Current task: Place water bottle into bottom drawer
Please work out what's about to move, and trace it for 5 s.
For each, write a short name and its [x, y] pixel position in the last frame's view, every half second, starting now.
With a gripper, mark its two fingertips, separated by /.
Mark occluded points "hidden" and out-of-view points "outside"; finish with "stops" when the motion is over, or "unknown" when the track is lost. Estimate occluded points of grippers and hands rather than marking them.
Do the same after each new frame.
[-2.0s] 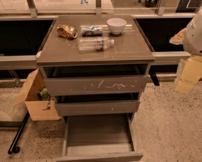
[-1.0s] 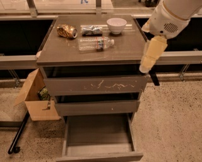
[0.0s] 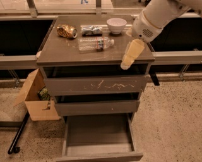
clear plastic water bottle: [96, 44] [96, 44] [96, 44] [96, 44] [96, 44] [96, 44] [96, 44] [91, 43] [90, 42] [94, 42] [97, 48]
robot gripper with yellow fingers: [124, 67]/[127, 33] [113, 60]/[116, 29] [105, 56]/[108, 27] [98, 54]/[103, 28] [94, 52]/[99, 29] [92, 53]/[98, 31] [91, 54]/[96, 33] [91, 50]/[95, 38] [92, 48]/[95, 39] [98, 49]/[100, 39] [102, 55]/[105, 43]

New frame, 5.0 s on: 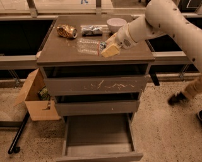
clear plastic water bottle: [97, 48] [107, 68] [114, 86] [114, 98] [109, 109] [106, 117] [106, 120] [108, 122] [110, 124] [112, 126] [114, 127]
robot gripper with yellow fingers: [102, 55]/[105, 43] [113, 75]/[115, 62] [119, 93]/[122, 80] [119, 105]/[121, 93] [113, 115]/[116, 105] [109, 123]/[113, 114] [109, 125]/[112, 116] [111, 127]/[114, 120] [113, 129]/[115, 122] [114, 131]/[117, 124] [116, 133]/[119, 126]

